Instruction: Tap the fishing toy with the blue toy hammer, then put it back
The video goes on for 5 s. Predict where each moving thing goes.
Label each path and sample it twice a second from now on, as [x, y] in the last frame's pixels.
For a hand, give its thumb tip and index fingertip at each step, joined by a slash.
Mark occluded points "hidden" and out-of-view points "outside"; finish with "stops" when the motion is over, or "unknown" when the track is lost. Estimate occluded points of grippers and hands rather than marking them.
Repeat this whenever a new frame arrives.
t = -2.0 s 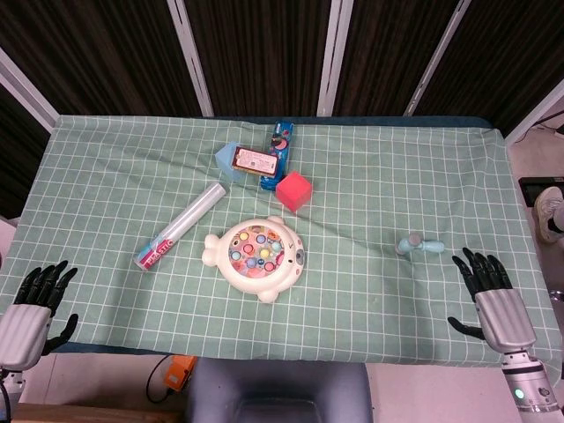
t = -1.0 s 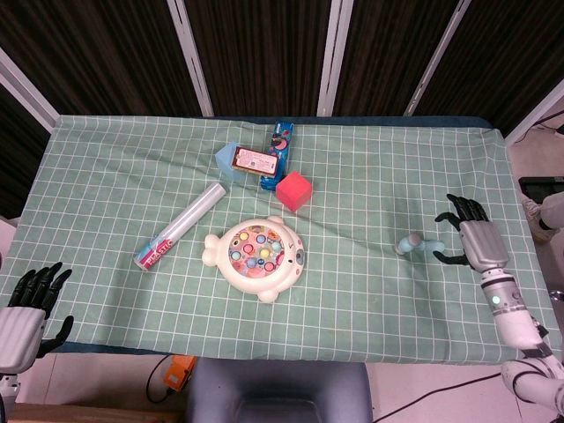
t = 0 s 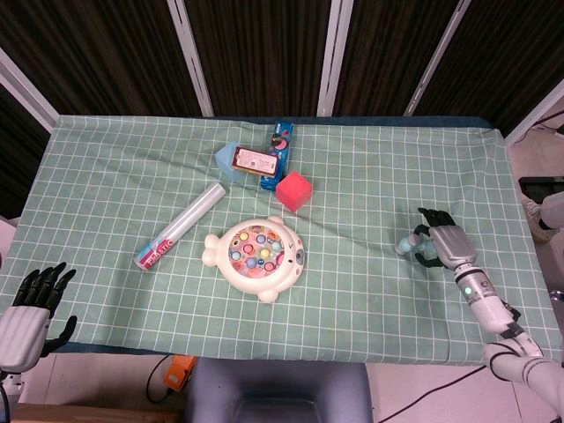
right robot hand: [416, 255]/[415, 233] [416, 252]/[415, 233] [417, 251]/[416, 233] [416, 250]/[415, 234] [416, 250]/[416, 234] [416, 250]/[417, 235] [417, 249]/[418, 235] [416, 249]/[420, 237] [416, 248]/[421, 237] [416, 248]/[421, 237] [412, 242]/[418, 232]

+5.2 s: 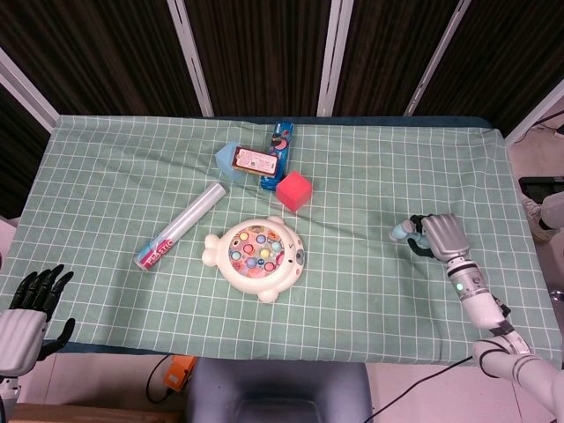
blue toy hammer: [415, 234] [364, 237] [294, 244] [264, 255] [262, 254] [264, 251] [271, 246] [276, 240] [288, 237] [300, 229] [345, 229]
right robot hand: [410, 240]/[417, 230] [362, 243]/[363, 229] [296, 251]/[285, 230] [265, 263]/[254, 243] [263, 262]/[253, 242] [265, 259]/[256, 239] [271, 254]/[262, 233] [277, 249]/[268, 226] [290, 245]/[280, 222] [300, 238]/[291, 215] [341, 236]/[340, 219]

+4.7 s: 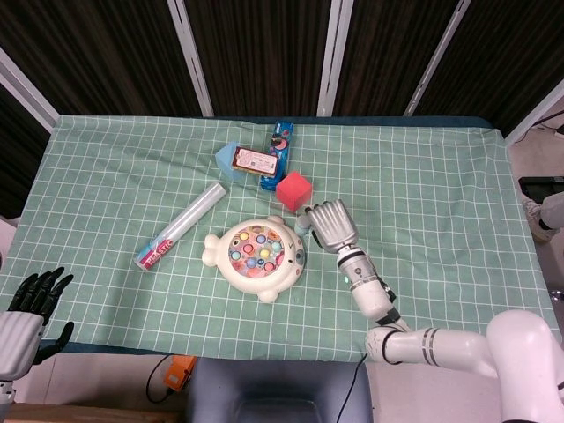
blue toy hammer: [316, 226] [365, 230] [375, 239] [375, 240] [378, 247] [380, 250] [379, 252] [380, 251] [382, 248] [382, 243] [386, 239]
right robot hand: [314, 234]/[308, 211] [359, 237]/[362, 224] [369, 246]/[371, 232] [369, 247]/[371, 232] [374, 256]/[376, 244] [375, 259]/[379, 247] [375, 258]/[379, 246] [376, 257]/[376, 241] [378, 254]/[375, 236] [378, 250]/[375, 231] [376, 245]/[379, 228]

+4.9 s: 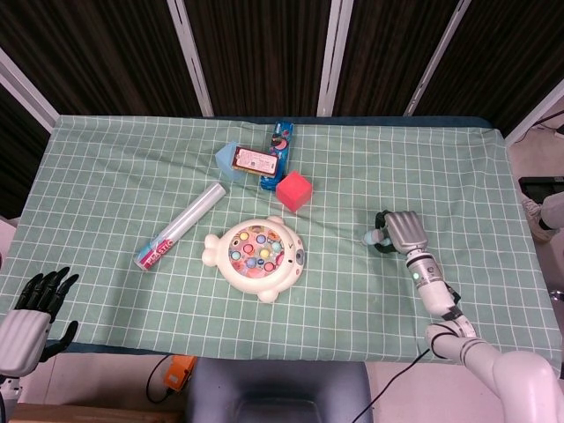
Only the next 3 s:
right robot hand: [375, 245]/[378, 228] [378, 244]/[382, 226] [380, 243]/[385, 225] [380, 243]/[384, 224] [383, 242]/[383, 220] [388, 258]/[386, 218] [391, 274]/[389, 218]

